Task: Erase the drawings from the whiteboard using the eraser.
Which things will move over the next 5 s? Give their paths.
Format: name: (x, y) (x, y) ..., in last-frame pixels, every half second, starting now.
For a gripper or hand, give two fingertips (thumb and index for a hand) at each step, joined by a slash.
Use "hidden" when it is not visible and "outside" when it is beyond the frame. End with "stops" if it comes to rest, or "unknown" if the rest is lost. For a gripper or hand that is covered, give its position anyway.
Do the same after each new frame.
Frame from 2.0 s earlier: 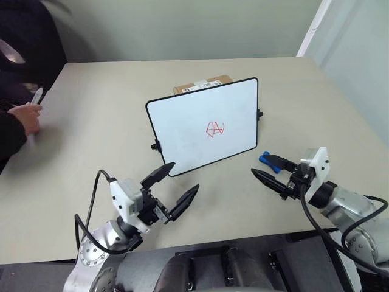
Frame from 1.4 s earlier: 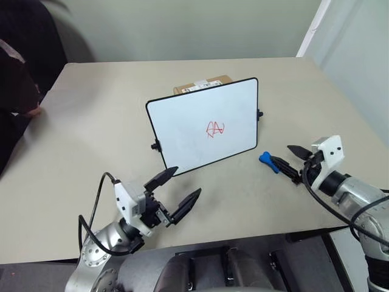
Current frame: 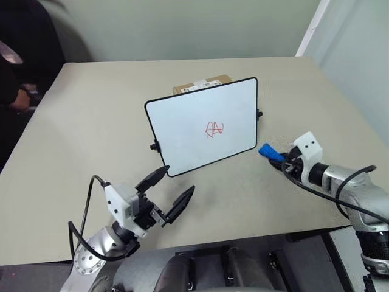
blue bone-shaped eraser: (272, 154) (236, 127) (222, 127) (226, 143) (225, 128) (225, 137) (226, 124) (227, 136) (226, 143) (224, 137) (220, 130)
right gripper: (268, 159)/(277, 153) (233, 134)/(243, 127) (219, 135)/(229, 127) (224, 150)/(232, 142) (223, 137)/(231, 128) (222, 145)/(231, 136) (223, 133)/(232, 123) (223, 145)/(232, 133) (222, 151)/(231, 139) (220, 145)/(228, 133) (217, 139)/(225, 126)
human hand: (26, 93)/(29, 102) (16, 97)/(23, 105) (13, 89)/(21, 97) (11, 91)/(18, 101) (8, 93)/(15, 103) (7, 96)/(15, 106) (7, 98)/(16, 108) (6, 98)/(14, 109) (6, 96)/(15, 107) (5, 96)/(12, 107) (3, 96)/(10, 107)

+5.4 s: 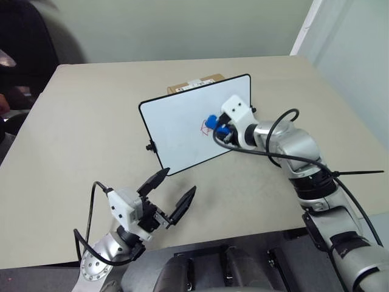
blue bone-shaped eraser: (218, 125) (216, 117) (208, 136) (219, 118) (208, 134) (222, 135) (227, 133) (227, 131) (228, 128) (209, 122) (206, 122)
right gripper: (215, 134)/(222, 121) (214, 126)/(221, 113) (207, 144)/(212, 130) (217, 127)/(221, 113) (206, 143)/(209, 129) (221, 143)/(221, 129) (225, 141)/(225, 126) (226, 139)/(225, 124) (226, 136)/(226, 121) (207, 132)/(209, 117) (204, 131)/(206, 117)
human hand: (2, 96)/(9, 108) (3, 99)/(10, 111) (4, 100)/(13, 111) (6, 98)/(12, 107) (4, 99)/(10, 109) (5, 100)/(13, 110) (8, 99)/(16, 108) (11, 98)/(18, 107) (10, 97)/(18, 106) (9, 98)/(17, 106) (9, 100)/(17, 109)

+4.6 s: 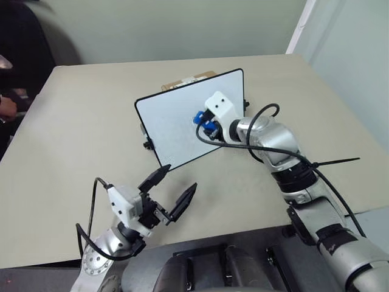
blue bone-shaped eraser: (205, 121) (206, 122) (207, 127) (207, 123) (206, 119) (206, 124) (206, 130) (206, 143) (218, 127) (225, 130) (218, 128)
right gripper: (204, 131)/(205, 116) (204, 131)/(207, 117) (203, 137)/(208, 116) (203, 134)/(206, 111) (203, 130)/(203, 106) (203, 134)/(201, 110) (204, 141)/(200, 117) (203, 153)/(198, 130) (215, 137)/(210, 113) (221, 141)/(216, 116) (215, 139)/(210, 114)
human hand: (9, 99)/(16, 106) (9, 101)/(17, 109) (17, 99)/(27, 111) (21, 98)/(29, 107) (26, 98)/(31, 103) (27, 95)/(32, 101) (25, 93)/(31, 100) (24, 92)/(31, 100) (24, 91)/(32, 99) (23, 94)/(30, 103) (26, 94)/(31, 104)

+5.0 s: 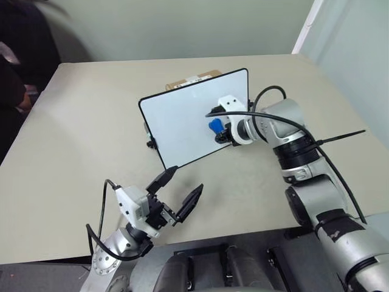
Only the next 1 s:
blue bone-shaped eraser: (218, 128) (245, 141) (272, 153)
right gripper: (215, 139)/(210, 114) (240, 150)/(240, 125) (264, 161)/(269, 136)
human hand: (26, 94)/(31, 104) (24, 97)/(29, 108) (21, 100)/(28, 112)

